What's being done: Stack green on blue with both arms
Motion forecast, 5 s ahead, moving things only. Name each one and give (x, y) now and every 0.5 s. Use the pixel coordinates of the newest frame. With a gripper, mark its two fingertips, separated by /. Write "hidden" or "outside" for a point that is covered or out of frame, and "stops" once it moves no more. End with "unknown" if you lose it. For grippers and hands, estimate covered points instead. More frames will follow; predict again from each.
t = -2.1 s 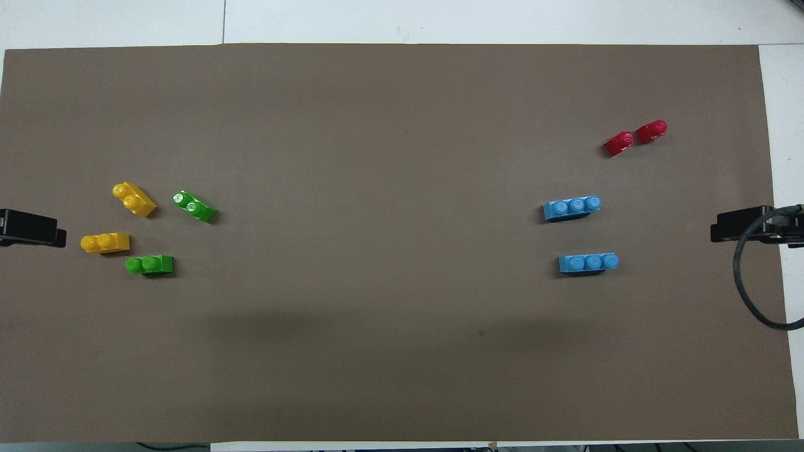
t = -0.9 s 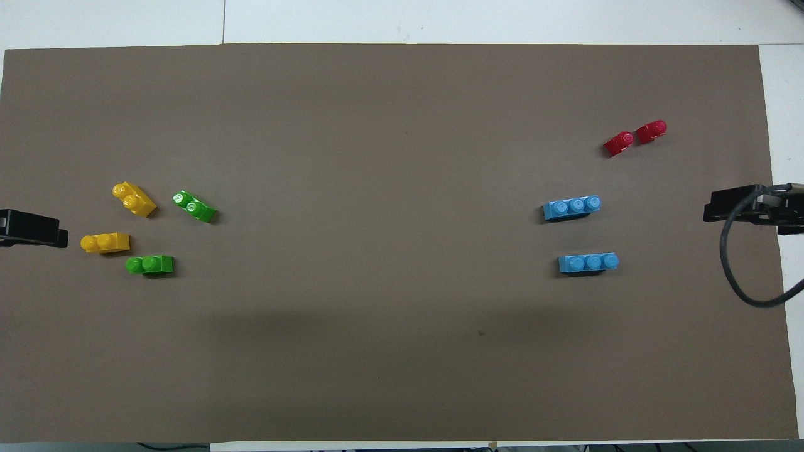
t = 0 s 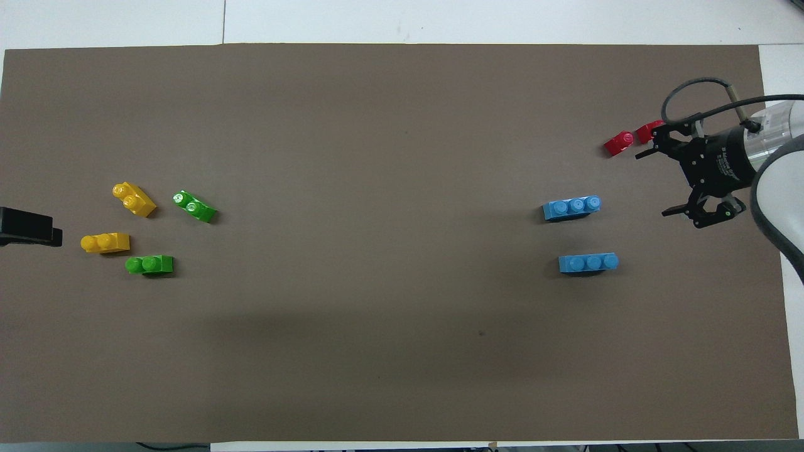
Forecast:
blue brick: (572, 207) (572, 207) (572, 207) (572, 207) (572, 207) (572, 207) (572, 207) (571, 205) (563, 191) (503, 179) (424, 191)
robot's left gripper: (52, 237)/outside (76, 219)/(12, 255) (93, 213)/(47, 264) (105, 207)/(70, 262) (138, 192)/(115, 243) (166, 183)/(146, 228) (183, 184)/(162, 225) (192, 185)/(169, 223) (197, 184)/(175, 222) (194, 190)/(177, 217) (190, 196)/(181, 209)
robot's right gripper: (666, 210)/(641, 158) (633, 185)/(621, 133) (614, 203)/(600, 155) (612, 219)/(593, 175) (606, 222)/(589, 179) (603, 224)/(586, 182) (597, 221)/(583, 179) (587, 207)/(582, 188) (584, 198)/(580, 182) (519, 176)/(515, 159) (419, 203)/(417, 186)

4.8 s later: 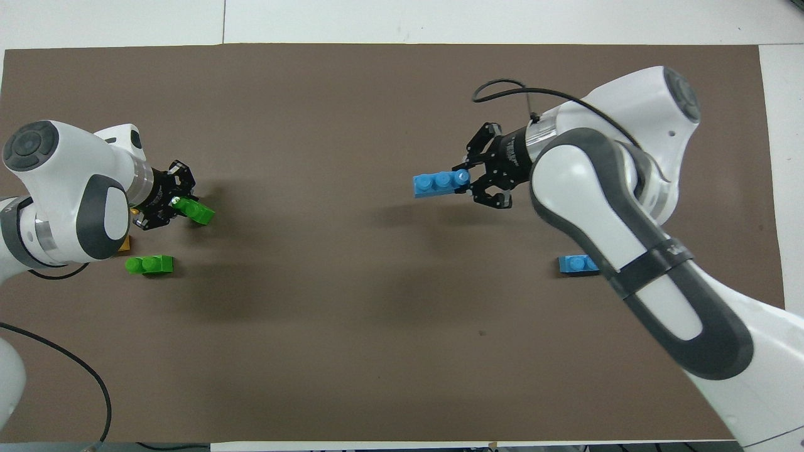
green brick: (193, 210) (184, 192) (228, 178) (306, 187) (359, 210) (368, 220) (369, 217) (377, 223) (380, 224) stops
blue brick: (441, 183) (403, 200) (397, 208) (392, 221) (389, 227) stops
robot's left gripper: (191, 197)/(182, 210) (186, 183)/(178, 197) (214, 161)/(210, 179) (302, 177)/(301, 196) (352, 203)/(354, 222) (358, 215)/(360, 232) (359, 210)/(361, 227) (367, 218)/(369, 234) (369, 216)/(371, 233) (373, 219)/(374, 235) (365, 204)/(366, 243)
robot's right gripper: (457, 189)/(454, 172) (409, 213)/(408, 197) (413, 217)/(414, 200) (406, 229)/(407, 213) (405, 234)/(405, 218) (407, 235)/(406, 219) (407, 235)/(406, 220) (407, 236)/(406, 220) (407, 236)/(407, 220) (408, 236)/(407, 220) (417, 242)/(416, 213)

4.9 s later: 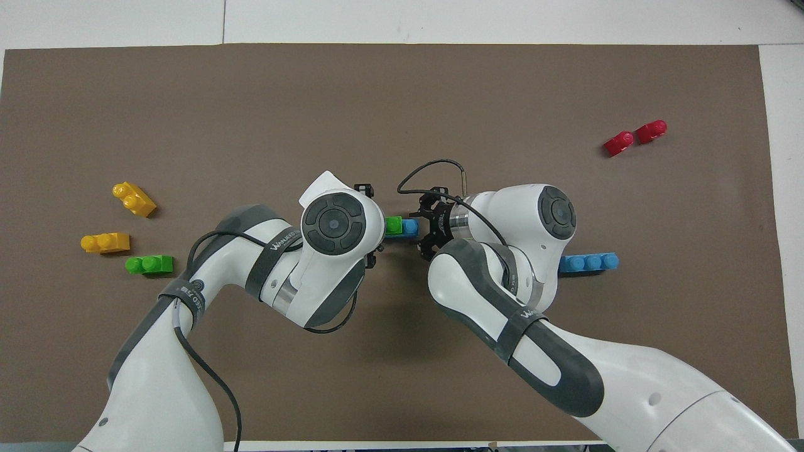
robot's left gripper: (367, 209)/(369, 241) (329, 186)/(327, 236) (274, 170)/(258, 220) (181, 165)/(143, 207) (101, 190)/(40, 210) (81, 210)/(14, 217) (70, 208)/outside (68, 210)/outside (53, 205)/outside stops
robot's right gripper: (413, 240)/(413, 217) (438, 227)/(437, 182) (550, 196)/(530, 151) (689, 176)/(644, 149) (764, 191)/(697, 184) (770, 212)/(697, 209) (778, 211)/(705, 207) (769, 210)/(698, 209) (786, 211)/(715, 207) (796, 211)/(724, 207) (797, 211)/(724, 208)

